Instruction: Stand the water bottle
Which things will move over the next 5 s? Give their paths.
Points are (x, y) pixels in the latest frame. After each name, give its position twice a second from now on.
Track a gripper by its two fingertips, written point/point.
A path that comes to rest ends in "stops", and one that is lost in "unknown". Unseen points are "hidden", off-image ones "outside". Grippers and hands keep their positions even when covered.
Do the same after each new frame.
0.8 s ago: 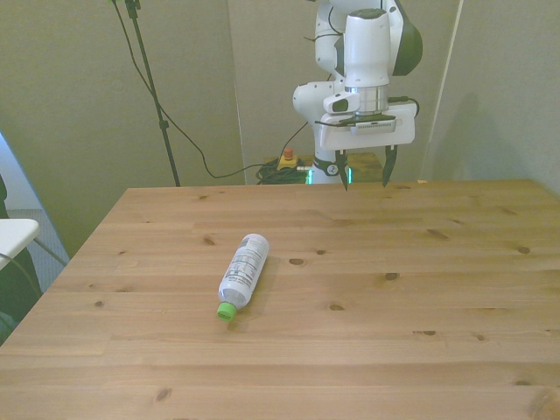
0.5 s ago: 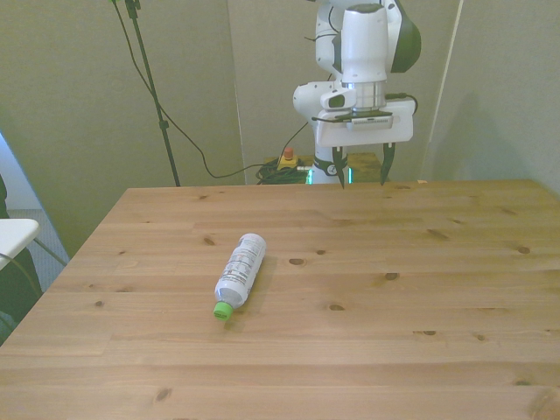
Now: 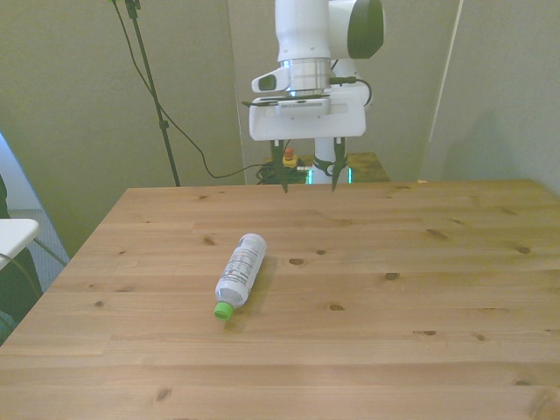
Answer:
white bottle with green cap: (241, 273) (241, 273) (241, 273) (241, 273) (241, 273) (241, 273) (245, 272) (249, 275) (284, 272) (296, 268) (290, 280)
white gripper with black fingers: (286, 192)/(333, 192) (234, 220)/(283, 223) (210, 262)/(258, 268) (193, 299)/(241, 308) (206, 313)/(252, 322) (207, 317)/(248, 325) (215, 317)/(243, 324) (218, 316)/(238, 323) (245, 286)/(269, 292) (261, 261)/(286, 266) (255, 255)/(283, 261)

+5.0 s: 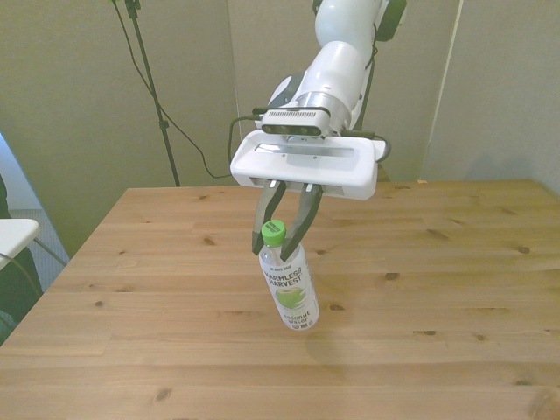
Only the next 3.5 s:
white bottle with green cap: (290, 280) (335, 300) (334, 302) (336, 303) stops
white gripper with black fingers: (255, 255)/(283, 261) (312, 270)/(339, 278) (313, 272)/(340, 281) (308, 261)/(350, 272) (303, 250)/(359, 263) (310, 237)/(366, 245) (319, 224)/(373, 226) (316, 211)/(366, 208)

